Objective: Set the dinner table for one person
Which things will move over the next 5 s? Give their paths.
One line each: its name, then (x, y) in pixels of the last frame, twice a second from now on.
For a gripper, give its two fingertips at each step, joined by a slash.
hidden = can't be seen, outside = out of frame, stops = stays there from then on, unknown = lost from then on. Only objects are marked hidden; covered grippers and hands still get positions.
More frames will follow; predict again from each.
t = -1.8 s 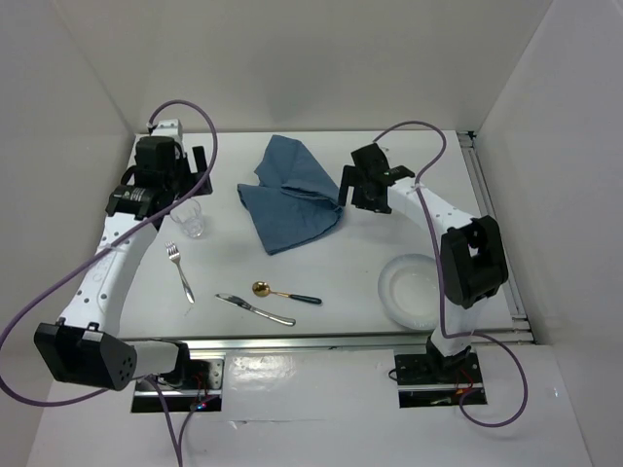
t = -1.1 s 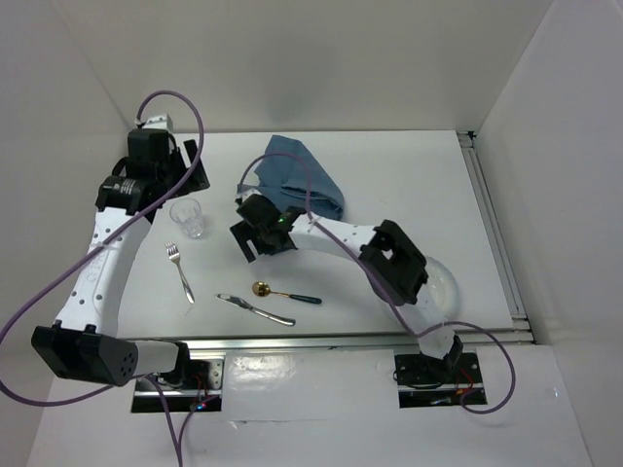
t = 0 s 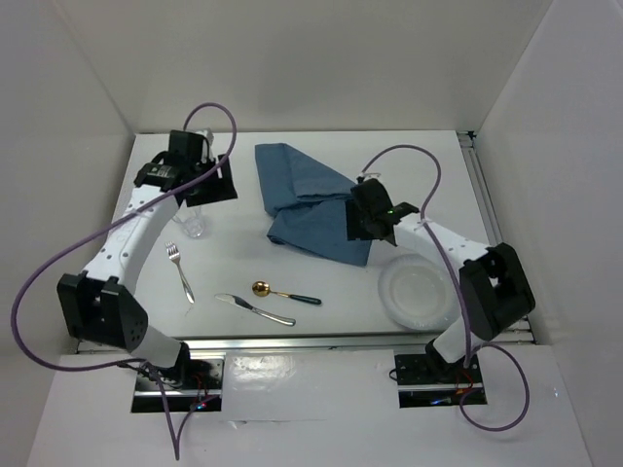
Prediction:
blue cloth placemat: (313, 205) (313, 205) (313, 205) (314, 203) (316, 201) (316, 202) (289, 198) (289, 197) (289, 195) (320, 202) (322, 202)
robot's left gripper: (211, 200)/(237, 195) (249, 212)/(274, 207) (268, 201)/(279, 198) (273, 195)/(273, 195) (259, 204)/(281, 196) (266, 206)/(266, 206) (239, 239)/(264, 232) (226, 241)/(253, 232) (215, 236)/(240, 224) (230, 234)/(255, 225) (217, 259)/(240, 243)
robot's right gripper: (351, 234)/(372, 232) (328, 237)/(353, 244) (319, 254)/(340, 270) (327, 245)/(336, 255) (346, 245)/(346, 245) (365, 215)/(365, 215) (354, 190)/(377, 202) (316, 246)/(337, 256) (326, 236)/(326, 236) (375, 236)/(375, 236) (369, 226)/(387, 243)

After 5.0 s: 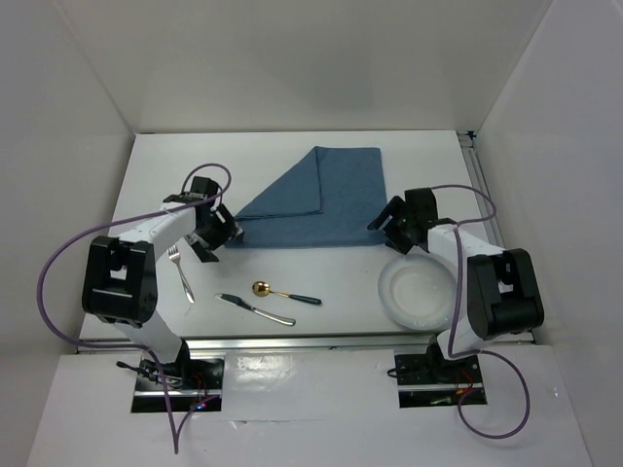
blue cloth placemat: (322, 202) (322, 201) (313, 201) (306, 203) (306, 203) (306, 203) (296, 175) (311, 174) (307, 183) (310, 147) (304, 180)
robot's left gripper: (218, 259)/(241, 243) (235, 242)/(238, 239) (214, 223)/(214, 223) (214, 221)/(214, 221) (213, 219)/(213, 219) (213, 220)/(213, 220) (214, 169)/(214, 169) (197, 137)/(197, 137) (203, 134)/(203, 134) (221, 108)/(221, 108) (209, 202)/(224, 188)
robot's right gripper: (370, 227)/(388, 243) (371, 234)/(386, 248) (358, 226)/(375, 240) (350, 237)/(367, 251) (348, 245)/(365, 259) (346, 241)/(358, 252) (366, 197)/(366, 197) (405, 129)/(405, 129) (394, 132)/(394, 132) (393, 111)/(393, 111) (382, 197)/(400, 209)

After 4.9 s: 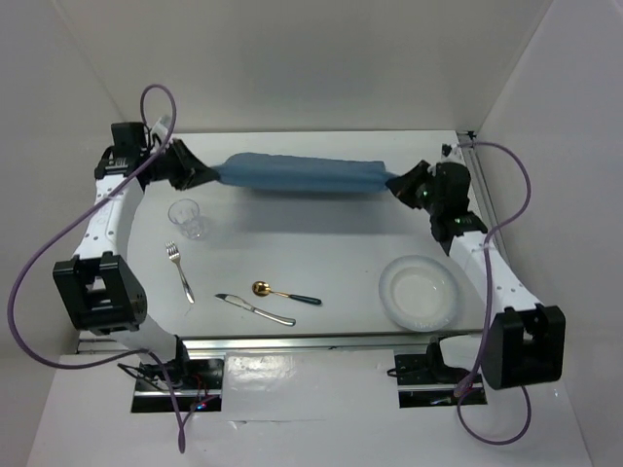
blue cloth placemat: (304, 173) (306, 214) (306, 215) (302, 216) (296, 219) stops
clear drinking glass: (188, 219) (188, 219) (188, 219) (188, 219) (188, 219) (188, 219) (188, 219) (189, 216) (218, 178) (307, 154) (343, 164)
robot's left gripper: (216, 177)/(218, 175) (209, 182)/(217, 177) (254, 229)/(254, 229) (249, 241)/(249, 241) (235, 247)/(235, 247) (215, 195)/(228, 191) (158, 223)/(178, 207) (172, 222)/(177, 218) (192, 183)/(192, 183) (302, 142)/(302, 142) (338, 169)/(338, 169)
robot's right gripper: (389, 181)/(391, 183) (393, 188)/(398, 191) (368, 230)/(368, 230) (363, 234)/(363, 234) (354, 235)/(354, 235) (355, 224)/(366, 227) (358, 214)/(371, 218) (362, 222)/(375, 226) (366, 220)/(380, 225) (379, 217)/(392, 223) (391, 224)/(404, 231)

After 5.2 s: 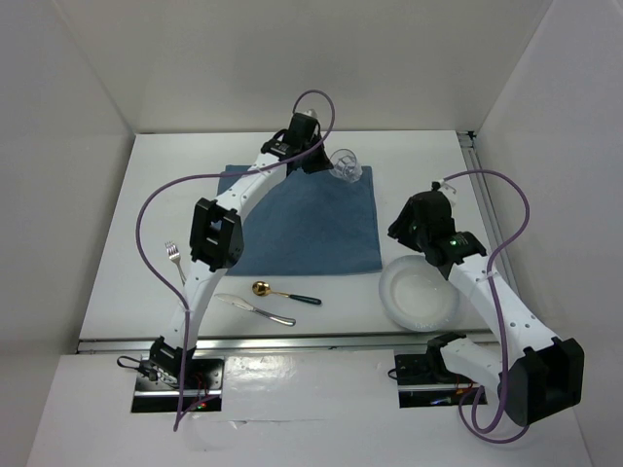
white plate: (420, 293) (420, 293) (420, 293) (420, 293) (420, 293) (420, 293) (418, 293) (413, 293) (392, 253) (331, 220) (300, 215)
robot's left gripper: (331, 167)/(331, 167) (331, 172)/(332, 172) (330, 173)/(347, 168) (301, 147)/(319, 143) (338, 272)/(363, 270) (374, 288)/(394, 287) (391, 291)/(395, 291) (390, 290)/(393, 289) (368, 244)/(371, 243) (283, 213)/(287, 211) (277, 218)/(280, 216)
robot's right gripper: (391, 227)/(404, 234) (391, 230)/(404, 237) (391, 230)/(404, 237) (387, 248)/(412, 262) (394, 206)/(422, 222) (402, 195)/(431, 211) stops

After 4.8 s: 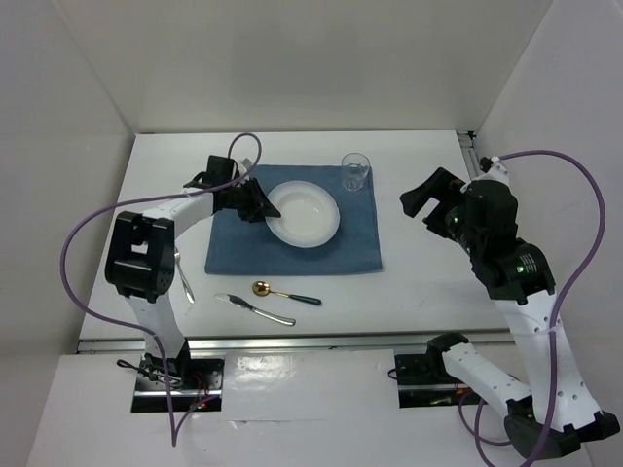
silver fork: (180, 271) (180, 271) (180, 271) (180, 271) (180, 271) (181, 270) (218, 207) (239, 226) (244, 232) stops
robot's left gripper: (276, 217)/(279, 214) (273, 220)/(275, 217) (257, 224)/(278, 211) (167, 225)/(190, 207) (170, 279)/(185, 264) (179, 269)/(179, 269) (221, 195)/(221, 195) (244, 224)/(244, 224) (233, 229)/(251, 230) (217, 176)/(241, 174) (197, 193)/(221, 188)
robot's right gripper: (404, 195)/(434, 212) (400, 196)/(429, 213) (398, 196)/(427, 212) (394, 194)/(423, 210) (386, 197)/(414, 211) (386, 199)/(414, 212) (381, 201)/(410, 213) (378, 202)/(407, 214) (373, 208)/(402, 219) (319, 275)/(346, 270) (296, 302)/(312, 283)

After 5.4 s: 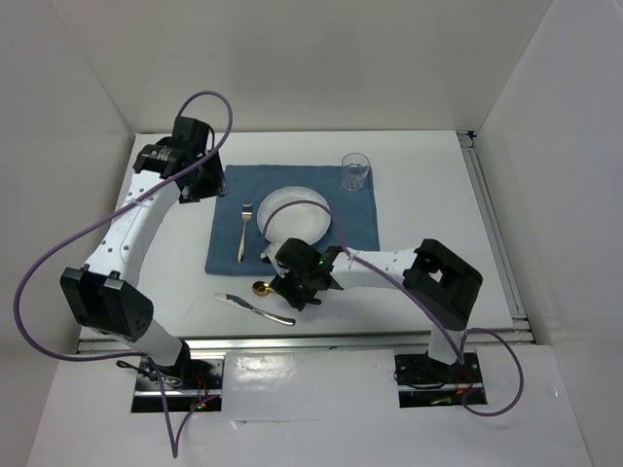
gold spoon with dark handle: (286, 294) (289, 285) (293, 275) (332, 239) (353, 226) stops
robot's left gripper: (198, 199)/(221, 194) (187, 193)/(211, 186) (185, 189)/(209, 182) (195, 212)/(217, 204) (199, 213)/(221, 206) (199, 216)/(221, 208) (192, 197)/(215, 188) (181, 202)/(207, 192) stops
robot's right gripper: (292, 306)/(303, 291) (293, 302)/(295, 299) (297, 298)/(300, 294) (346, 238)/(351, 237) (356, 230)/(360, 231) (343, 226)/(363, 229) (289, 250)/(313, 237) (265, 333)/(278, 310) (260, 325)/(271, 306) (260, 315)/(262, 312) (266, 305)/(268, 301)

